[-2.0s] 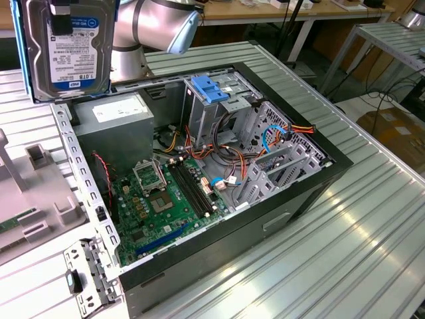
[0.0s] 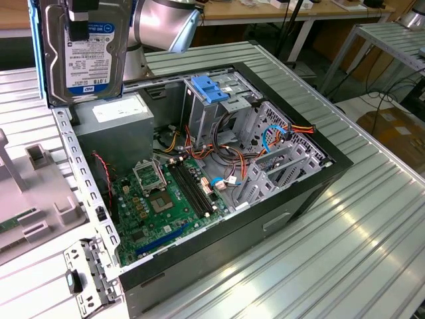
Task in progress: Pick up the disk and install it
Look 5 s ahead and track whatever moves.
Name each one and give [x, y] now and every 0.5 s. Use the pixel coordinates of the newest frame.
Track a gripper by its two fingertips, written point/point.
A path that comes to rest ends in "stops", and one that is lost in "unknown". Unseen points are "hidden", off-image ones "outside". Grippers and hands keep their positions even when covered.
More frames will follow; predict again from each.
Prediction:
hard disk in blue caddy: [82, 48] [86, 48] [90, 49] [92, 50] [95, 50] [98, 51] [101, 51] [103, 52] [106, 53] [108, 53] [110, 54]
gripper: [69, 29]/[78, 40] [72, 30]/[81, 41] [77, 31]/[86, 42] [80, 31]/[89, 43] [82, 32]/[92, 43] [85, 32]/[95, 44] [88, 33]/[97, 45] [90, 34]/[100, 45] [92, 34]/[102, 46] [95, 35]/[104, 47] [96, 36]/[106, 48]

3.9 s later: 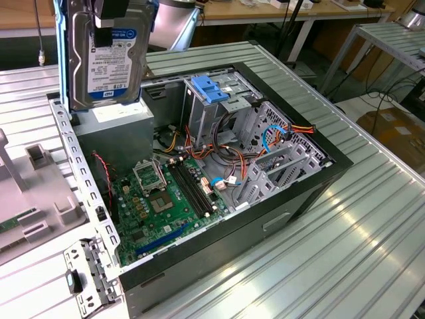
hard disk in blue caddy: [106, 53] [107, 53] [109, 54] [111, 54] [113, 55] [116, 56] [120, 58] [124, 59] [128, 61] [133, 63] [137, 65]
gripper: [92, 34]/[102, 46] [94, 35]/[104, 47] [96, 36]/[106, 48] [98, 37]/[108, 48] [100, 37]/[110, 49] [102, 38]/[112, 50] [107, 40]/[118, 52] [111, 41]/[121, 53] [115, 44]/[125, 56] [119, 46]/[129, 58] [123, 48]/[133, 61]

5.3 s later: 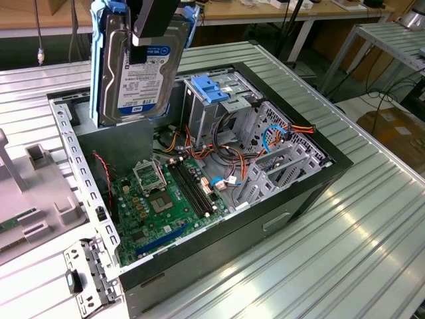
hard disk in blue caddy: [139, 66] [143, 67] [148, 70] [153, 72] [157, 75] [162, 78] [166, 80] [170, 82] [175, 84] [179, 87] [183, 89]
gripper: [127, 50]/[136, 62] [131, 52]/[141, 65] [134, 54]/[144, 67] [140, 56]/[150, 70] [145, 59]/[155, 72] [151, 62]/[161, 76] [155, 64]/[165, 78] [160, 67]/[170, 81] [164, 70]/[175, 84] [169, 72]/[179, 86] [173, 74]/[183, 89]

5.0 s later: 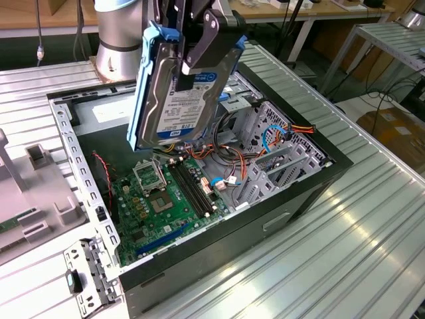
hard disk in blue caddy: [183, 89] [186, 92] [191, 95] [195, 98] [200, 101] [205, 104] [209, 107] [213, 109] [217, 112] [223, 113] [230, 113]
gripper: [173, 74]/[183, 89] [177, 76]/[187, 91] [181, 79]/[192, 94] [186, 81]/[196, 97] [190, 84]/[200, 99] [195, 86]/[206, 102] [199, 88]/[210, 104] [205, 91]/[215, 108] [210, 94]/[220, 111] [218, 97]/[229, 113] [225, 97]/[236, 114]

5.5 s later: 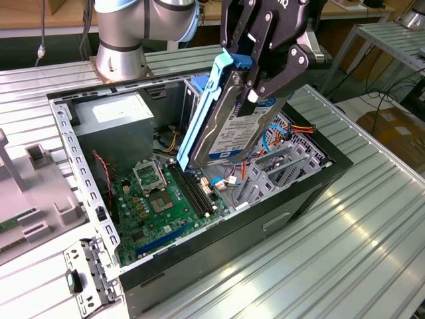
hard disk in blue caddy: [236, 113] [245, 111] [254, 109] [263, 108] [272, 106] [278, 105] [283, 104] [288, 103] [295, 102] [301, 102] [308, 102]
gripper: [231, 96]/[243, 112] [251, 92]/[263, 107] [264, 90]/[276, 105] [268, 89]/[280, 104] [272, 89]/[284, 103] [277, 88]/[289, 103] [281, 88]/[294, 102] [286, 87]/[298, 101] [293, 87]/[306, 101] [302, 86]/[314, 100] [309, 86]/[322, 99]

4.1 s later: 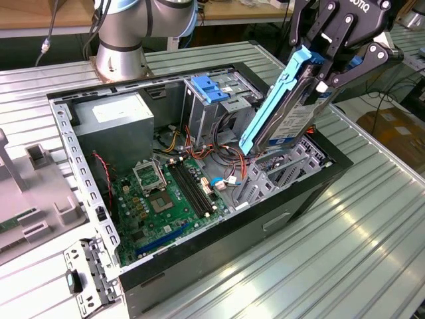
hard disk in blue caddy: [296, 102] [303, 102] [309, 102] [315, 101] [321, 101] [327, 100] [331, 100] [335, 100] [338, 100] stops
gripper: [295, 87]/[307, 100] [303, 86]/[315, 100] [310, 86]/[323, 99] [316, 85]/[328, 99] [321, 85]/[334, 98] [326, 84]/[339, 97] [330, 84]/[343, 97] [335, 84]/[348, 97] [340, 84]/[352, 97] stops

